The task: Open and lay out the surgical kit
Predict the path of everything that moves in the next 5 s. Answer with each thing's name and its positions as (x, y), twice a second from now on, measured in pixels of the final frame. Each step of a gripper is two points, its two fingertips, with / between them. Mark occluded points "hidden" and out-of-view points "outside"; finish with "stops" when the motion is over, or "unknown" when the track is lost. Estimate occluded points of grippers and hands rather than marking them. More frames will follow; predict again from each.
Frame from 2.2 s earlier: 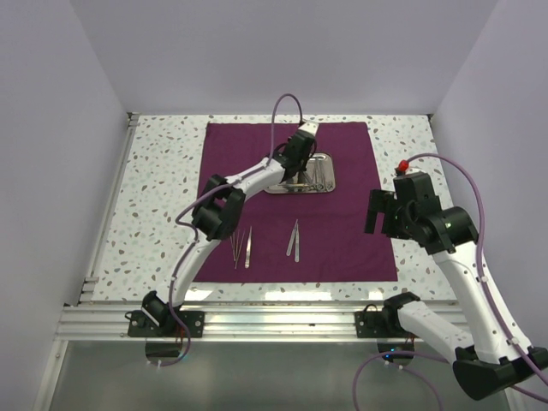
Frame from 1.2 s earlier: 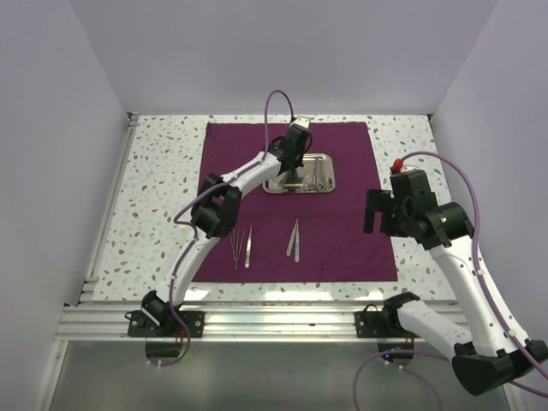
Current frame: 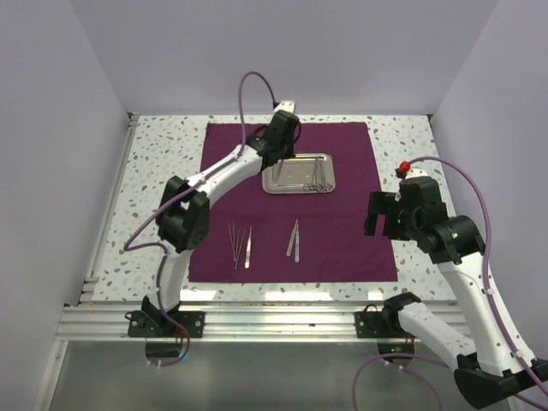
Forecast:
flat steel scalpel handle: (279, 170) (278, 220) (283, 235) stops
ring-handled steel forceps: (314, 176) (314, 176) (314, 176) (314, 176) (314, 176) (311, 176) (299, 177) (289, 177) stops
steel surgical scissors: (319, 176) (319, 176) (319, 176) (319, 176) (319, 176) (315, 176) (307, 176) (301, 176) stops
robot's left gripper: (287, 149)/(287, 149) (288, 206)/(288, 206) (281, 213)/(293, 212) (296, 167)/(313, 167) (307, 165)/(321, 167) (309, 171)/(316, 174) (287, 171)/(293, 173) (288, 171)/(288, 171) (287, 171)/(287, 171) (285, 155)/(297, 157) (291, 170)/(304, 173)

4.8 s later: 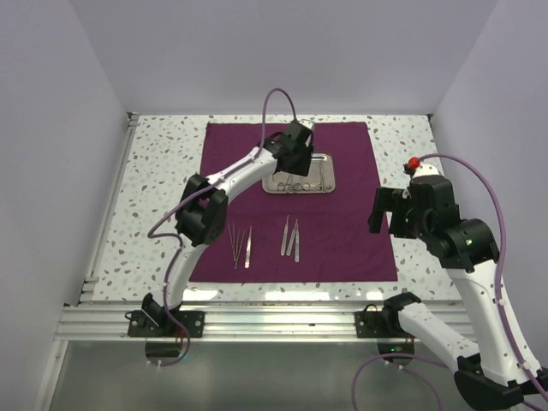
ring-handled steel forceps: (288, 177) (288, 177) (285, 177) (278, 176) (278, 176) (280, 176) (289, 175) (327, 230) (333, 249) stops
robot's left gripper: (291, 169)/(305, 172) (286, 170)/(298, 173) (285, 165)/(295, 167) (278, 159)/(285, 161) (282, 161)/(282, 161) (285, 163)/(285, 163) (290, 154)/(290, 154) (341, 213)/(341, 213) (325, 225)/(340, 224) (245, 168)/(264, 166) (203, 205)/(222, 205)
robot's right gripper: (370, 219)/(405, 222) (373, 223)/(408, 226) (371, 221)/(407, 224) (367, 217)/(402, 219) (367, 216)/(402, 218) (370, 216)/(405, 218) (371, 215)/(406, 218) (374, 206)/(410, 209) (371, 212)/(407, 215) (331, 152)/(363, 157) (289, 142)/(312, 144)

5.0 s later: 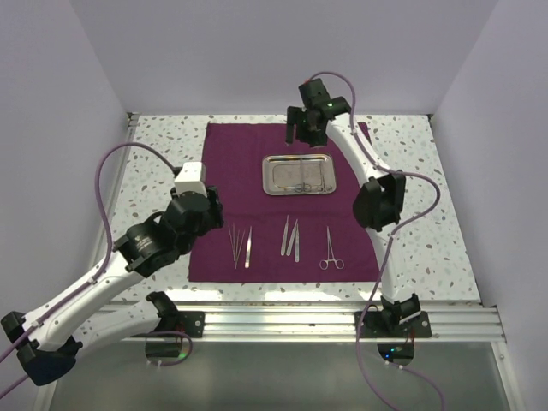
steel surgical scissors: (301, 176) (301, 176) (301, 176) (301, 176) (301, 176) (311, 152) (334, 208) (337, 255) (321, 235) stops
robot's left gripper: (202, 205)/(220, 205) (197, 210)/(218, 209) (194, 204)/(219, 204) (191, 203)/(216, 203) (191, 204)/(216, 204) (196, 203)/(220, 203) (205, 199)/(229, 201) (217, 200)/(239, 204) (215, 199)/(237, 203) (204, 194)/(227, 197) (198, 194)/(222, 197)
robot's right gripper: (289, 143)/(310, 145) (290, 159)/(308, 159) (297, 159)/(306, 159) (297, 163)/(298, 163) (302, 160)/(303, 160) (314, 125)/(315, 125) (336, 181)/(337, 181) (339, 235)/(340, 235) (311, 194)/(337, 194) (303, 165)/(327, 164) (314, 167)/(333, 169)

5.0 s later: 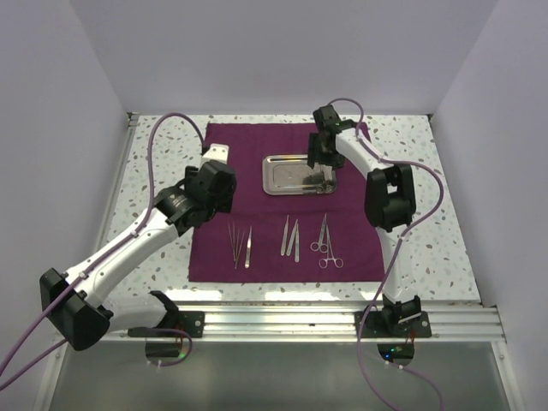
steel surgical scissors: (323, 177) (323, 177) (323, 177) (321, 178) (315, 183) (315, 183) (315, 183) (315, 178) (314, 172) (309, 172) (305, 171)
robot's right gripper: (314, 167)/(332, 169) (315, 173)/(325, 174) (322, 172)/(322, 172) (319, 166)/(320, 166) (326, 179)/(331, 179) (309, 173)/(331, 175) (314, 172)/(334, 175) (311, 167)/(324, 170) (314, 161)/(314, 161) (311, 159)/(312, 159) (310, 155)/(310, 155)

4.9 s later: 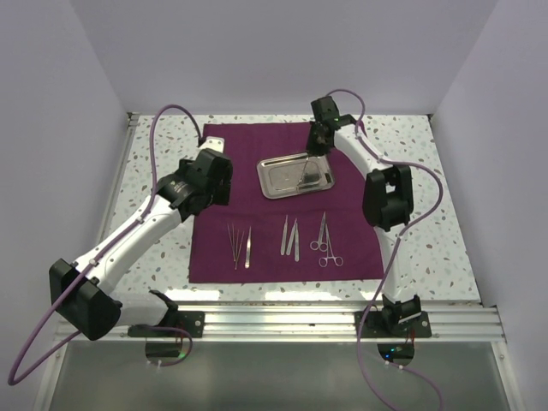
steel surgical scissors: (305, 171) (305, 172) (305, 173) (303, 174) (301, 175) (300, 175) (304, 179) (321, 198) (329, 231) (332, 244) (335, 245)
robot's left gripper: (191, 189)/(219, 193) (191, 189)/(218, 192) (190, 190)/(217, 192) (187, 189)/(215, 191) (182, 189)/(210, 192) (179, 189)/(206, 191) (180, 188)/(208, 190) (184, 187)/(210, 189) (188, 186)/(214, 189) (187, 187)/(214, 189) (190, 181)/(218, 183)
robot's right gripper: (310, 155)/(310, 155) (310, 158)/(310, 158) (308, 163)/(308, 163) (302, 160)/(304, 160) (295, 158)/(301, 159) (301, 160)/(301, 160) (305, 162)/(305, 162) (317, 160)/(317, 160) (332, 223)/(332, 223) (317, 208)/(345, 209) (325, 157)/(357, 157)

